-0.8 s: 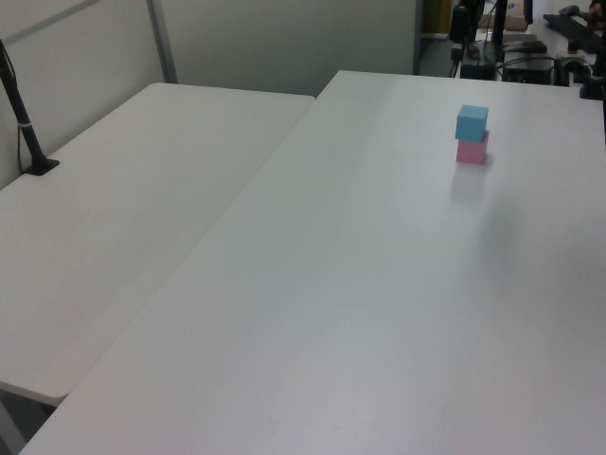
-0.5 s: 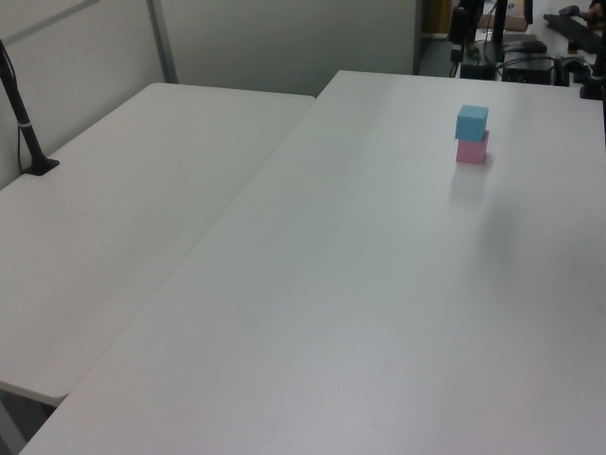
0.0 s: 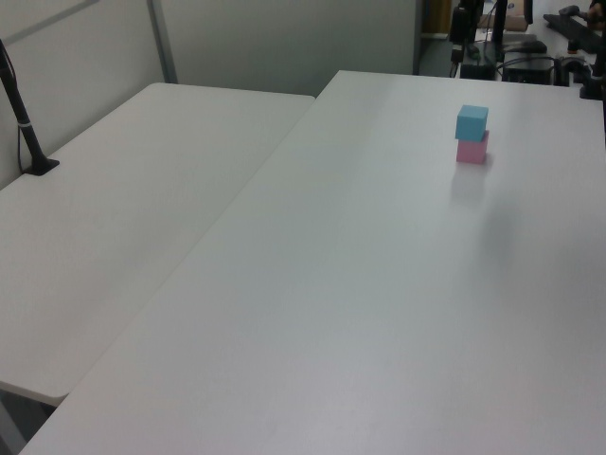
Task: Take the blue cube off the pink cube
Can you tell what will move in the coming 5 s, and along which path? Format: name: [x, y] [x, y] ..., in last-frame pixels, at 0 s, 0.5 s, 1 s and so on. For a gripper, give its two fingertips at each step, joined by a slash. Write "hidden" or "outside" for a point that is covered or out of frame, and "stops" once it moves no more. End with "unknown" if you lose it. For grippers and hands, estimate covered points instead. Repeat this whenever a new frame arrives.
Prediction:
blue cube: [472, 123] [472, 123] [472, 123] [472, 123] [471, 121] [471, 116] [475, 111] [480, 112] [482, 119] stops
gripper: [469, 43]/[458, 61] [499, 41]/[503, 57] [505, 63]/[502, 81] [492, 91]/[482, 109] [485, 107]/[475, 124] [481, 108]/[474, 119] [489, 82]/[484, 93] [488, 105]/[484, 117] [489, 97]/[481, 115] [483, 37]/[467, 53] [486, 24]/[472, 39]

